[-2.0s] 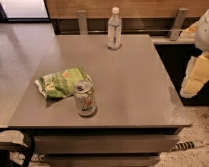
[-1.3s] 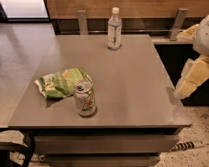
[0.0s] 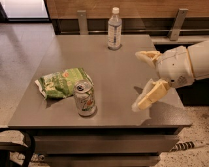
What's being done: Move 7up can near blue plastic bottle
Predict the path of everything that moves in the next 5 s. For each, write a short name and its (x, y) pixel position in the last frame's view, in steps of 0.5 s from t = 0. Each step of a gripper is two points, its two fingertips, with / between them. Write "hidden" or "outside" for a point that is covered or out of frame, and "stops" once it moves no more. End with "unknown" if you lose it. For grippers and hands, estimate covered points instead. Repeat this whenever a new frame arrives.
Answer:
7up can: (85, 98) (85, 98) (85, 98) (85, 98) (85, 98) (85, 98) (85, 98) (81, 100) (79, 101) (83, 96) (93, 79)
robot gripper: (134, 109)/(136, 54) (123, 112)/(125, 59) (117, 114)/(121, 62) (108, 116)/(115, 64) (98, 116)/(106, 66) (89, 117)/(96, 71) (78, 114)/(84, 80) (73, 109)/(79, 83) (71, 109)/(76, 84) (74, 102)/(79, 80) (86, 82)/(89, 66)

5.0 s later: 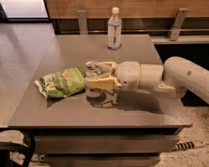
7up can: (93, 79) (96, 60) (93, 43) (92, 41) (90, 38) (89, 33) (89, 33) (90, 34) (93, 36) (93, 34) (88, 30)
robot gripper: (86, 82)/(89, 66) (87, 60)/(91, 48) (84, 40)/(89, 32) (83, 38)/(89, 30) (82, 35)/(88, 29) (81, 31)/(87, 25) (81, 31)/(88, 25) (81, 32)/(89, 26) (84, 33)/(92, 28) (85, 31)/(94, 25) (80, 27)/(89, 22)

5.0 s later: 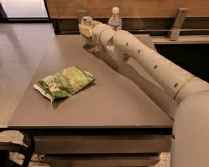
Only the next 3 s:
7up can: (88, 30) (89, 32) (91, 33) (92, 34) (92, 35) stops
robot gripper: (80, 27)/(89, 22) (81, 29)/(90, 23) (83, 30)/(92, 25) (84, 31)/(92, 26) (83, 32)/(92, 27) stops

